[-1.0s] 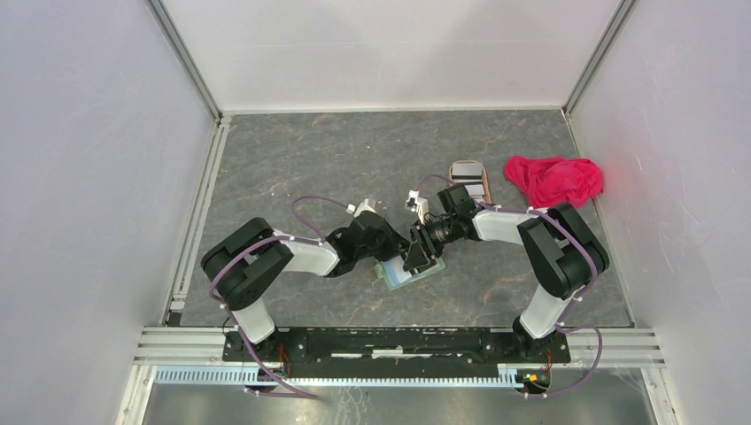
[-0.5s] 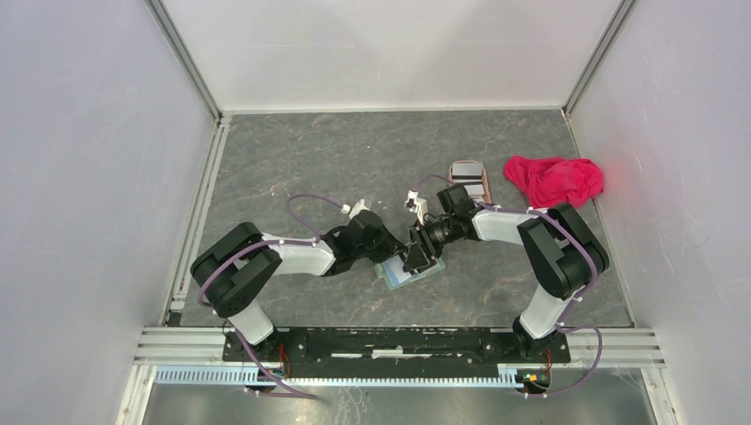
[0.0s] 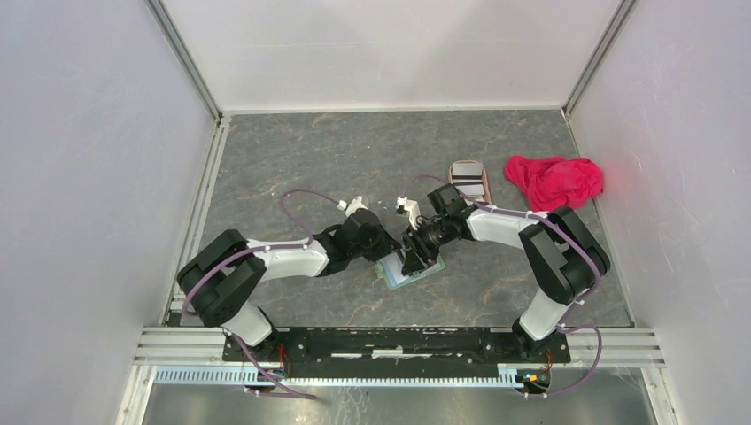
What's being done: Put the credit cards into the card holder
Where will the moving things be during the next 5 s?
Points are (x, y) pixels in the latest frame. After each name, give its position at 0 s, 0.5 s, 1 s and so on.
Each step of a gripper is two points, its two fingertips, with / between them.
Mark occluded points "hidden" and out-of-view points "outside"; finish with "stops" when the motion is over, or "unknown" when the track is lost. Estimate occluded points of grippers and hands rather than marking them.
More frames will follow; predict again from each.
robot's left gripper: (398, 246)/(399, 246) (387, 239)/(389, 238) (367, 245)/(375, 243) (361, 238)/(373, 237) (370, 246)/(383, 245) (384, 255)/(399, 253) (385, 259)/(400, 257) (387, 256)/(403, 254) (369, 248)/(388, 247) (358, 245)/(382, 244) (363, 254)/(386, 253)
robot's right gripper: (403, 272)/(408, 263) (402, 277)/(406, 264) (404, 278)/(407, 259) (406, 273)/(407, 252) (407, 247)/(407, 243) (407, 259)/(407, 259) (408, 261)/(408, 261) (408, 258)/(408, 258) (417, 237)/(417, 235) (434, 229)/(441, 208) (439, 241)/(445, 225)

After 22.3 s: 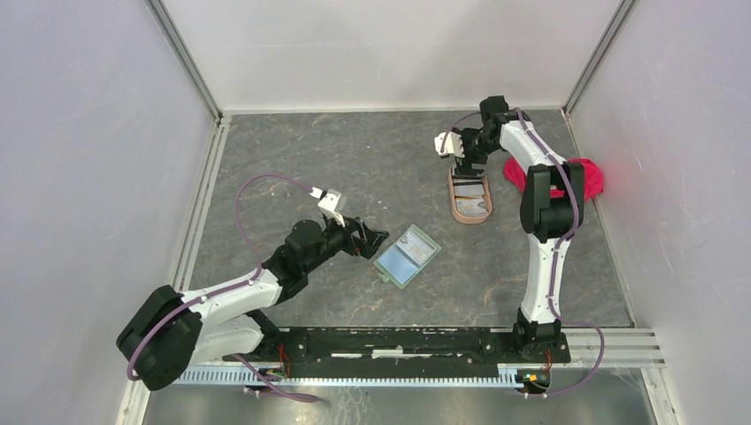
white card with black stripe: (467, 171) (467, 171) (467, 171) (467, 170) (467, 169) (467, 168) (467, 165) (468, 163) (466, 170) (462, 183) (449, 199)
robot's left gripper: (363, 222)/(387, 232) (364, 223)/(388, 233) (364, 223)/(388, 232) (365, 223)/(388, 233) (365, 223)/(388, 233) (365, 223)/(388, 233) (365, 224)/(388, 233) (365, 224)/(388, 234) (366, 224)/(388, 234) (378, 220)/(396, 229) (403, 231)/(417, 241)
robot's right gripper: (464, 175)/(459, 149) (464, 174)/(461, 152) (467, 171)/(466, 154) (467, 170)/(466, 156) (468, 169)/(467, 156) (469, 168)/(467, 154) (469, 165)/(468, 159) (470, 160)/(470, 159) (469, 162)/(469, 162) (469, 172)/(469, 172) (444, 224)/(444, 224)

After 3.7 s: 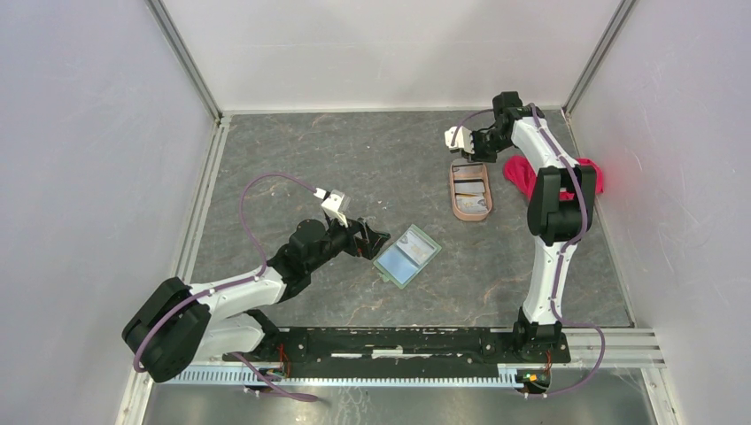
white card with black stripe: (468, 163) (464, 176) (458, 190) (442, 207) (427, 223) (423, 228) (418, 235) (407, 239) (399, 243) (396, 246) (389, 247)
robot's left gripper: (365, 224)/(388, 234) (368, 222)/(390, 232) (388, 224)/(403, 232) (405, 237)/(419, 241) (410, 245)/(419, 244) (414, 237)/(420, 236) (418, 235)/(418, 235) (395, 246)/(395, 246) (396, 244)/(396, 244) (393, 249)/(393, 249) (385, 249)/(385, 249)
robot's right gripper: (469, 161)/(469, 161) (470, 159)/(470, 159) (456, 197)/(456, 197) (441, 216)/(441, 216) (431, 221)/(431, 221) (427, 226)/(427, 226) (425, 231)/(426, 230) (430, 226)/(435, 214) (445, 229)/(445, 229) (438, 246)/(438, 246) (430, 258)/(430, 258)

